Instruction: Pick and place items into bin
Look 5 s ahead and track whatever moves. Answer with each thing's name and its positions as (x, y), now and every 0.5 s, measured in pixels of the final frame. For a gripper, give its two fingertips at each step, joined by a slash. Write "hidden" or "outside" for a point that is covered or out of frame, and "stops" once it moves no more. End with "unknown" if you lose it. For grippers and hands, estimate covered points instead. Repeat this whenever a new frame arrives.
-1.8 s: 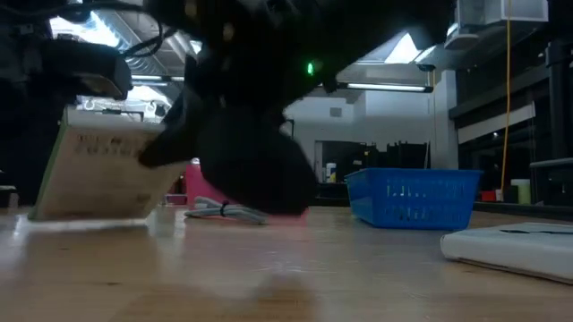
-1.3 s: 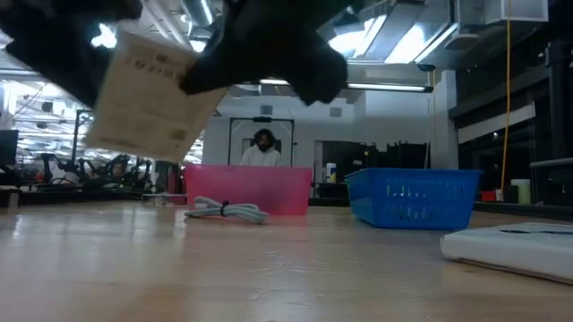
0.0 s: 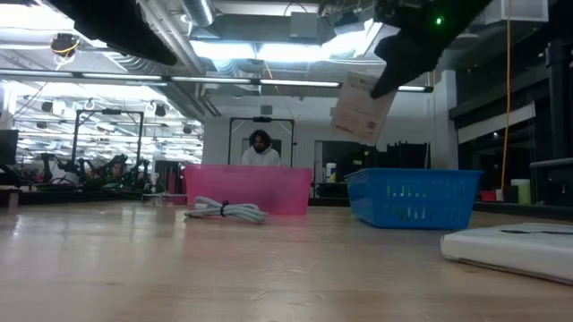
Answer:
white and green flat box: (364, 108) (375, 128) (373, 131) (374, 139) (372, 156) (373, 165) (378, 172) hidden hidden hidden hidden
robot's left gripper: (175, 63)/(175, 63) (179, 59)/(179, 59) (179, 58)/(179, 58) (179, 58)/(179, 58) (179, 58)/(179, 58) (179, 58)/(179, 58) (178, 58)/(177, 58) (178, 59)/(177, 58) (176, 60)/(176, 60) (175, 59)/(175, 59) (202, 23)/(202, 23)
robot's right gripper: (374, 97)/(375, 97) (384, 118)/(385, 118) (382, 120)/(383, 120) (382, 129)/(382, 129) (381, 145)/(382, 145) (378, 154)/(382, 156) (376, 154)/(386, 157) (381, 156)/(391, 158) (383, 149)/(392, 150) (389, 108)/(390, 108) (440, 109)/(440, 109)

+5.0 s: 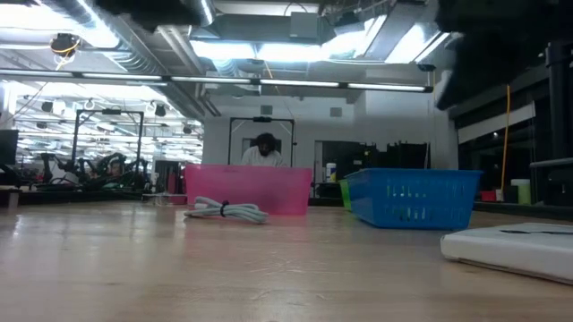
white and green flat box: (537, 250) (537, 250) (537, 250) (537, 250) (538, 249) (542, 247) (540, 246) (528, 244) (518, 246) (504, 249) (490, 240)
robot's left gripper: (202, 23)/(202, 23) (276, 67)/(276, 67) (343, 100)/(343, 101) (353, 127)/(353, 127) (348, 112)/(348, 112) (340, 102)/(340, 102) (345, 101)/(345, 101) (358, 93)/(351, 99) (392, 175)/(378, 209) (393, 212)/(379, 250) (409, 203)/(394, 239)
robot's right gripper: (440, 109)/(440, 109) (501, 120)/(501, 120) outside outside outside outside outside outside outside outside outside

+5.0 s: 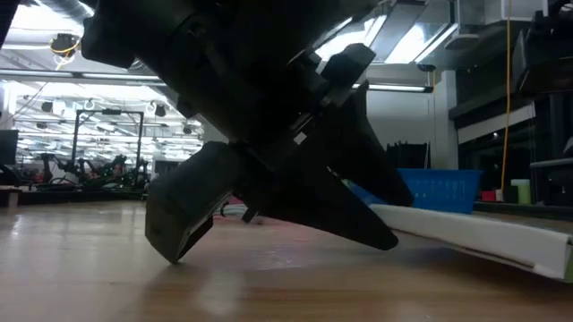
white and green flat box: (490, 240) (492, 200) (498, 181) (423, 98) (362, 31) (359, 25) (355, 20) (362, 15) (364, 13) (365, 24) (384, 45)
robot's left gripper: (409, 203)/(394, 239) (439, 167)/(427, 202) (431, 166)/(429, 172) (381, 60)/(379, 64) outside/(302, 1) (302, 4)/(300, 5) outside outside outside outside outside
robot's right gripper: outside outside outside (565, 110)/(565, 110) (510, 71)/(510, 71) outside outside outside outside outside (415, 29)/(415, 29)

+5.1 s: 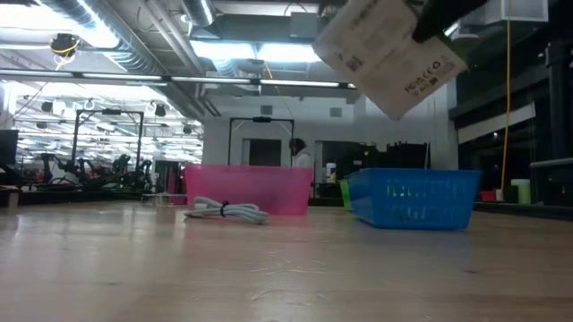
white and green flat box: (389, 50) (385, 87) (381, 124) (378, 158) (378, 174) (382, 179) (385, 185) hidden hidden hidden hidden
robot's left gripper: outside (225, 38)/(225, 38) (209, 49)/(209, 49) (197, 65)/(197, 66) stops
robot's right gripper: (416, 39)/(416, 39) (400, 86)/(400, 86) (390, 119)/(390, 119) (391, 146)/(391, 146) (386, 164)/(386, 164) (384, 172)/(383, 168) (394, 172)/(391, 168) (393, 171)/(391, 167) (406, 100)/(406, 100) (530, 68)/(530, 68) outside

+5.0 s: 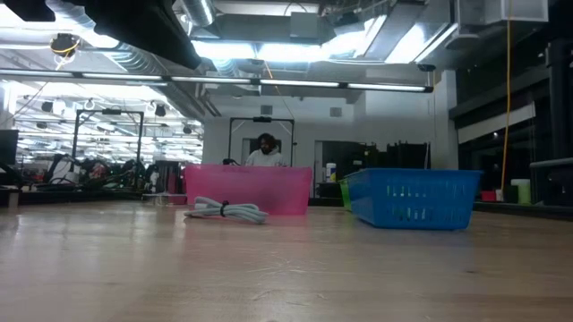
bundled pink cable: hidden hidden hidden hidden hidden hidden hidden (566, 81) (531, 66) (477, 47) (387, 28)
robot's left gripper: (197, 65)/(197, 65) (197, 65)/(197, 65) (191, 68)/(191, 68) (187, 69)/(187, 69) (187, 69)/(187, 69) (187, 69)/(187, 69) (187, 69)/(186, 69) (178, 79)/(178, 79) (198, 73)/(198, 73) (258, 32)/(257, 32) outside
robot's right gripper: outside outside outside outside outside outside outside outside (545, 56)/(545, 56) (452, 43)/(452, 43) (371, 11)/(371, 11)

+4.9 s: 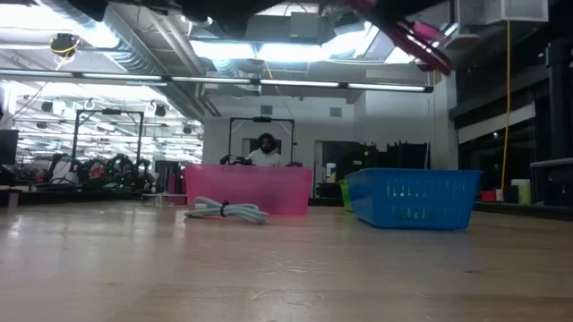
bundled pink cable: (396, 30) (354, 24) (334, 21) (311, 33) (287, 75) (263, 125) (246, 163) hidden hidden hidden hidden
robot's left gripper: outside outside outside outside (271, 53)/(271, 53) (258, 110)/(258, 111) (254, 148)/(255, 151) (243, 158)/(243, 164) (250, 126)/(247, 131) (232, 115)/(221, 118) (231, 149)/(218, 154)
robot's right gripper: (377, 22)/(377, 22) (332, 13)/(332, 13) (313, 15)/(313, 15) (318, 5)/(319, 5) outside outside outside outside outside outside outside

